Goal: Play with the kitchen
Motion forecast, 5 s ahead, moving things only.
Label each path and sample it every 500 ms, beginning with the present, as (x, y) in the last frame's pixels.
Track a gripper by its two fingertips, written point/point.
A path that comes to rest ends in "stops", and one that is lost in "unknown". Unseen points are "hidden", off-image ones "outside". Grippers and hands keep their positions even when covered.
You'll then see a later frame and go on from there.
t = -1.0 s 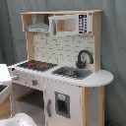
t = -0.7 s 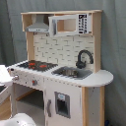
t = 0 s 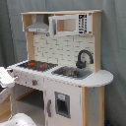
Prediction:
white robot gripper: (12, 71)/(17, 77) (13, 72)/(20, 78) (15, 73)/(23, 80) (17, 75)/(26, 82) (20, 77)/(29, 83) (23, 79)/(33, 84) (26, 81)/(36, 85) (27, 82)/(37, 86) (28, 82)/(38, 85) (30, 81)/(38, 83) (31, 81)/(37, 83)

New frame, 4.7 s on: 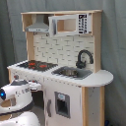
white robot gripper: (31, 81)/(38, 83) (32, 81)/(37, 83) (32, 81)/(36, 83) (32, 80)/(36, 83) (32, 80)/(36, 84) (32, 80)/(36, 85) (33, 80)/(35, 85) (33, 79)/(35, 85) (32, 79)/(34, 87) (30, 78)/(33, 89) (28, 77)/(32, 91)

